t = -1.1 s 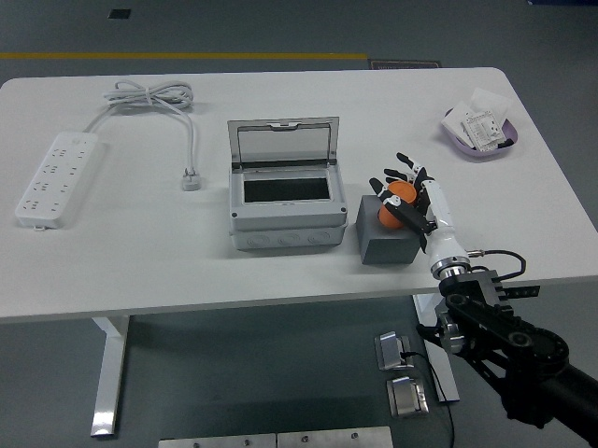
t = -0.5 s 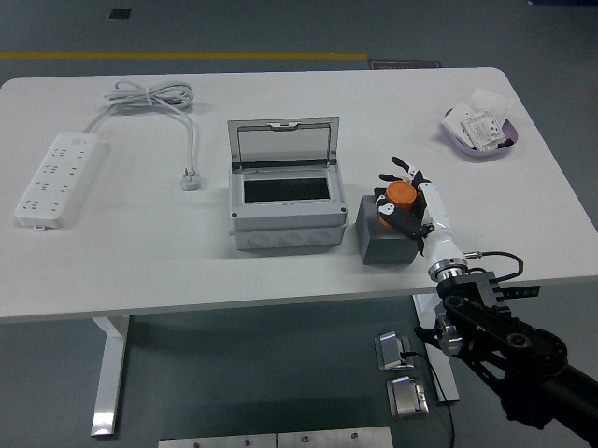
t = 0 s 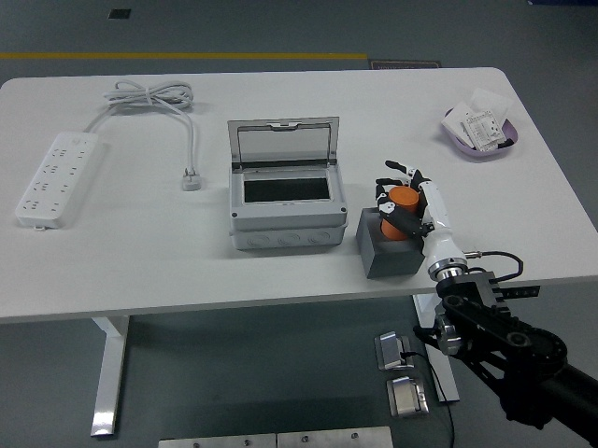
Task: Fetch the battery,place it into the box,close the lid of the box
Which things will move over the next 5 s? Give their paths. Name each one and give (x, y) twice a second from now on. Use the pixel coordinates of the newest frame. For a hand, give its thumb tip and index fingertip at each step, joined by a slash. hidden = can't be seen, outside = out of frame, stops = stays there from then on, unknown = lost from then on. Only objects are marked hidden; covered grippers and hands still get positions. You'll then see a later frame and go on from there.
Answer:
orange cylindrical battery: (400, 213) (407, 204) (387, 172) (318, 175) (299, 167) (306, 172) (289, 190) (264, 202) (281, 202) stops
transparent hinged box lid: (284, 143) (284, 143) (284, 143) (284, 143) (284, 143) (284, 143) (284, 143) (283, 145) (284, 143) (284, 144) (282, 154)
black and white robot hand: (379, 187)/(387, 163) (388, 181)/(387, 166) (360, 150)/(358, 139) (283, 174)/(278, 164) (267, 172)/(261, 157) (275, 171)/(271, 160) (251, 179)/(261, 125) (251, 144)/(274, 82) (246, 130)/(271, 70) (269, 141)/(292, 97) (260, 166)/(280, 120)
human hand on the right: outside outside (91, 4)/(97, 11) (164, 5)/(169, 10) (262, 74)/(268, 85) (271, 128)/(278, 140) (269, 126)/(271, 153) (268, 124)/(270, 153) (268, 124)/(269, 156) (268, 124)/(269, 156) (266, 119)/(267, 155)
human hand on the left: outside outside outside (45, 79)/(34, 90) (106, 74)/(97, 83) (159, 54)/(158, 62) (161, 71)/(152, 79) stops

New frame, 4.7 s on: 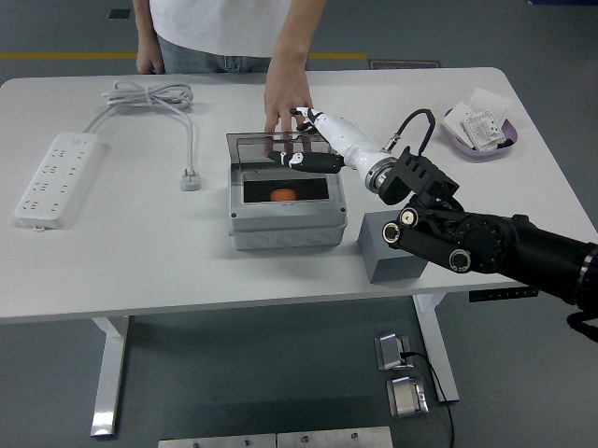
transparent hinged box lid: (282, 150) (281, 157) (282, 170) (286, 183) stops
black and white robot hand: (268, 155)/(291, 110) (255, 174)/(274, 126) (251, 190)/(266, 143) (275, 184)/(290, 140) (326, 138)/(346, 92) (452, 28)/(468, 16) (564, 1)/(531, 0) (591, 11)/(546, 13) (595, 13)/(548, 21) (586, 3)/(540, 13) (585, 0)/(539, 4)
human hand on the right: (267, 121)/(268, 156) (264, 118)/(266, 154) (262, 116)/(265, 153) (259, 117)/(266, 154) (113, 89)/(126, 107) outside outside outside outside outside outside
human hand on the left: (162, 75)/(150, 82) (163, 75)/(152, 82) (163, 74)/(153, 81) (137, 63)/(130, 71) outside outside outside outside outside outside outside

